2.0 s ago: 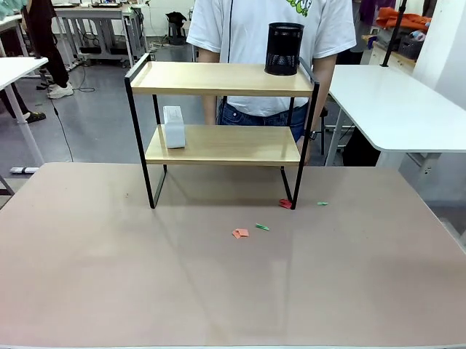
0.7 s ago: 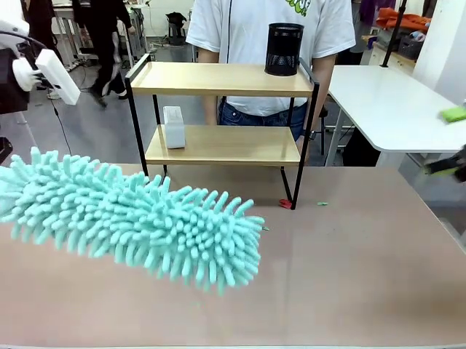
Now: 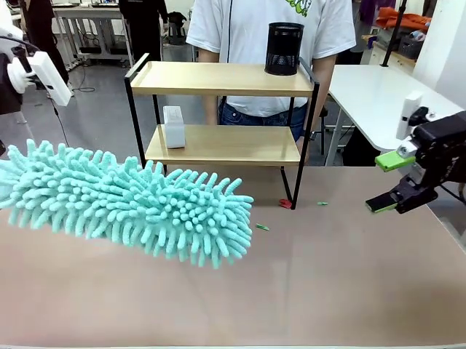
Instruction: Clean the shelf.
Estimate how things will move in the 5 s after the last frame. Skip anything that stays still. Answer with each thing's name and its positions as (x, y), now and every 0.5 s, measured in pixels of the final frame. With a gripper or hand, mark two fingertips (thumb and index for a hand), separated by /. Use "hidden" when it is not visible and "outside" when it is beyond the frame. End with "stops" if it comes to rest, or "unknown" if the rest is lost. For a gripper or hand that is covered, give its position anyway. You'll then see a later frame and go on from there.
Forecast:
teal microfiber duster: (119, 201) (174, 226) (190, 235) (190, 223) (190, 217) (191, 215) (192, 216) (196, 217) (206, 218) (216, 218) (277, 89)
robot's left gripper: outside (35, 196)/(42, 200) (59, 201)/(64, 206) (60, 188)/(65, 193) (64, 184)/(68, 188) (64, 183)/(69, 187) (65, 185)/(69, 190) (54, 176)/(74, 195) (40, 161)/(68, 189) (33, 109)/(56, 148) (34, 87)/(59, 128)
robot's right gripper: (369, 208)/(377, 165) (290, 217)/(301, 175) (268, 241)/(274, 202) (263, 256)/(259, 225) (255, 260)/(253, 250) (254, 256)/(254, 256) (255, 259)/(254, 254) (255, 261)/(254, 256) (257, 263)/(256, 258) (276, 253)/(276, 249) (312, 152)/(316, 146)

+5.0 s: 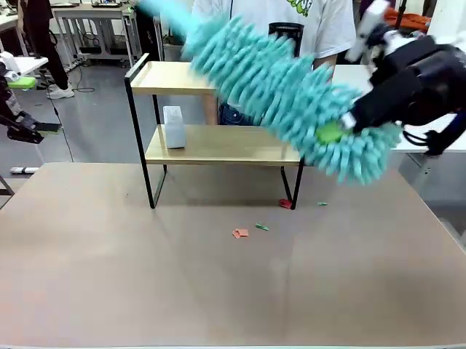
teal microfiber duster: (277, 89) (400, 40) (415, 78) (404, 122) (399, 130) (397, 128) (391, 125) (375, 74) (314, 35) (282, 21) (283, 20)
human hand on the right: outside (298, 153)/(303, 164) (309, 135)/(317, 143) (323, 104)/(336, 119) (336, 98)/(344, 109) (335, 96)/(343, 107) (332, 94)/(340, 104) (325, 86)/(329, 100) outside outside outside
robot's left gripper: (34, 87)/(59, 128) (47, 93)/(75, 134) stops
robot's right gripper: (312, 152)/(316, 146) (382, 54)/(389, 45) (409, 81)/(415, 73) (398, 138)/(401, 130) (396, 144)/(398, 136) (394, 160)/(407, 121) (391, 162)/(406, 120) (389, 163)/(406, 115) (326, 171)/(332, 122) (333, 167)/(340, 118) (334, 167)/(341, 118)

